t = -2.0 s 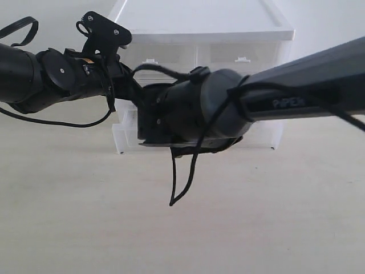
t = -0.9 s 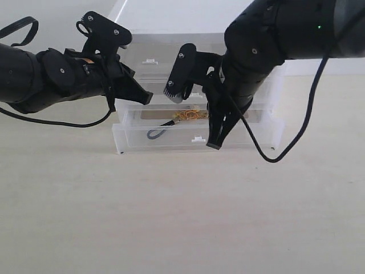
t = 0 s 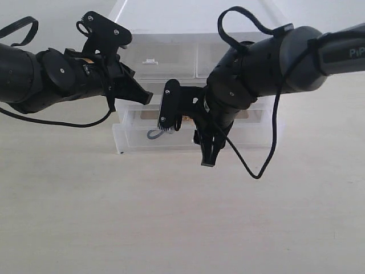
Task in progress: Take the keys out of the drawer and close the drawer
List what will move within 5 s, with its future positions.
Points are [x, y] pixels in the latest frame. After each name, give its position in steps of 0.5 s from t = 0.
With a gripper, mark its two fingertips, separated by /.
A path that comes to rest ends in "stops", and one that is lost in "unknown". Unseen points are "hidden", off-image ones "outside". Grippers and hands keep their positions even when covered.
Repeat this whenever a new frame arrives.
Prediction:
gold keyring with black strap: [181, 119] [181, 119] [182, 122] [182, 128] [183, 135] [184, 140] stops
wide clear plastic drawer: [197, 129] [197, 129] [198, 131] [199, 137] [201, 144] [202, 148] stops
robot's right gripper: [203, 142]/[206, 120] [211, 131]/[211, 128] [213, 137]/[214, 134] [216, 145]/[216, 142] [217, 154]/[217, 150] [218, 159]/[219, 155] [214, 172]/[221, 150] [186, 110]/[205, 94] [180, 96]/[204, 89] [184, 94]/[207, 86] [183, 105]/[206, 101]

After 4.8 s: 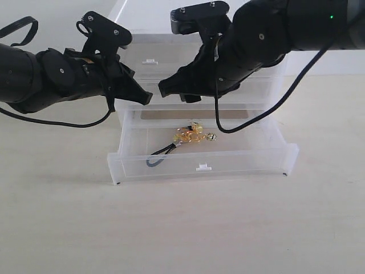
gold keyring with black strap: [184, 140] [184, 140] [179, 141] [173, 143] [168, 145] [168, 145] [168, 145] [168, 145] [168, 145] [168, 145] [173, 145]
wide clear plastic drawer: [202, 148] [202, 148] [197, 150] [190, 152] [184, 154] [184, 154] [184, 154] [184, 154] [184, 154] [184, 154] [190, 154]
white plastic drawer cabinet: [197, 67] [197, 67] [194, 68] [189, 69] [185, 70] [185, 70] [185, 70] [185, 70] [185, 70] [186, 70] [192, 68]
robot's left gripper: [125, 75]/[127, 76] [126, 75]/[127, 76] [126, 75]/[127, 76] [125, 75]/[126, 75] [38, 3]/[41, 3] outside outside outside outside outside outside
robot's right gripper: [183, 95]/[207, 89] [187, 112]/[210, 111] [184, 125]/[206, 125] [181, 137]/[202, 139] [180, 135]/[201, 136] [166, 140]/[187, 141] [159, 138]/[181, 139] [158, 147]/[180, 149] [165, 127]/[173, 127] [224, 83]/[224, 83] [253, 65]/[253, 65]

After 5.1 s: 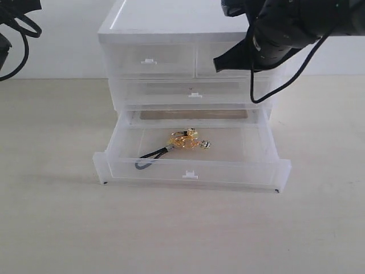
gold keyring with black strap: [176, 145] [176, 145] [176, 145] [176, 145] [176, 145] [180, 147] [180, 148] [180, 148] [180, 148] [182, 149] [187, 151]
robot's right gripper: [256, 63]/[257, 63] [200, 85]/[201, 84] [152, 126]/[190, 128] [156, 144]/[191, 152] [161, 144]/[186, 149] [177, 150]/[177, 150] [193, 150]/[193, 150] [155, 146]/[190, 146] [150, 152]/[179, 156] [170, 162]/[179, 163] [183, 165]/[184, 165]

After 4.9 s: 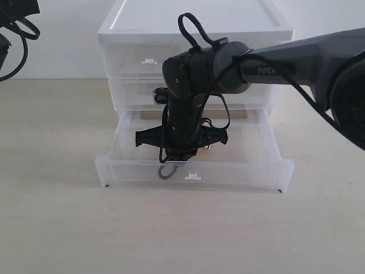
gold keyring with black strap: [185, 151] [194, 149] [197, 148] [197, 149] [198, 152] [190, 139] [181, 116] [176, 108] [192, 151] [209, 194] [225, 237]
robot's left gripper: outside outside outside outside outside outside outside outside outside [17, 1]/[19, 1] [15, 4]/[17, 5]
robot's right gripper: [179, 165]/[182, 165] [196, 145]/[196, 145] [188, 136]/[191, 135] [175, 172]/[206, 168] [198, 166]/[200, 166] [190, 134]/[192, 133] [181, 107]/[183, 107] [180, 96]/[183, 95] [222, 220]/[224, 218] [240, 214]/[251, 207] [272, 163]/[272, 163]

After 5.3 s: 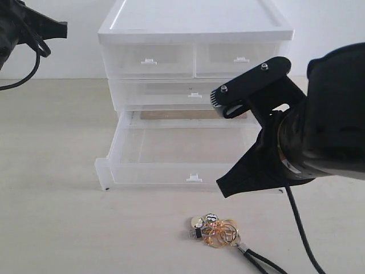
wide clear plastic drawer: [195, 156] [195, 156] [195, 156] [195, 156] [195, 155] [195, 153] [195, 145] [196, 138] [194, 131] [193, 125] [193, 123]
robot's left gripper: [14, 5]/[17, 6] [76, 60]/[78, 60] [90, 171]/[92, 171] [116, 183]/[119, 184] [112, 187]/[114, 188] [130, 174]/[132, 174] [131, 158]/[133, 158] [140, 148]/[141, 148] [134, 133]/[136, 134] [139, 124]/[140, 124] [140, 124]/[142, 124]
robot's right gripper: [272, 161]/[273, 161] [251, 192]/[251, 192] [260, 182]/[260, 182] [246, 194]/[246, 194] [254, 188]/[254, 188] [252, 177]/[252, 177] [257, 160]/[257, 160] [256, 150]/[256, 150] [246, 139]/[246, 139] [247, 129]/[247, 129] [243, 129]/[243, 129]

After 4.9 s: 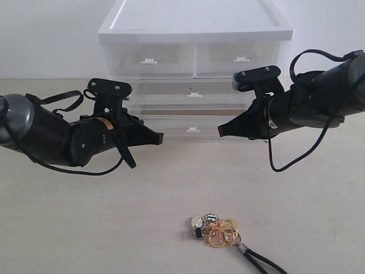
robot's left gripper: [140, 124]/[142, 125] [142, 113]/[144, 113] [145, 110]/[146, 110] [104, 108]/[107, 109] [68, 102]/[70, 102] stops
robot's right gripper: [243, 130]/[243, 130] [242, 122]/[242, 122] [244, 122]/[244, 122] [257, 127]/[257, 127] [274, 116]/[274, 116] [290, 104]/[290, 104] outside outside outside outside outside

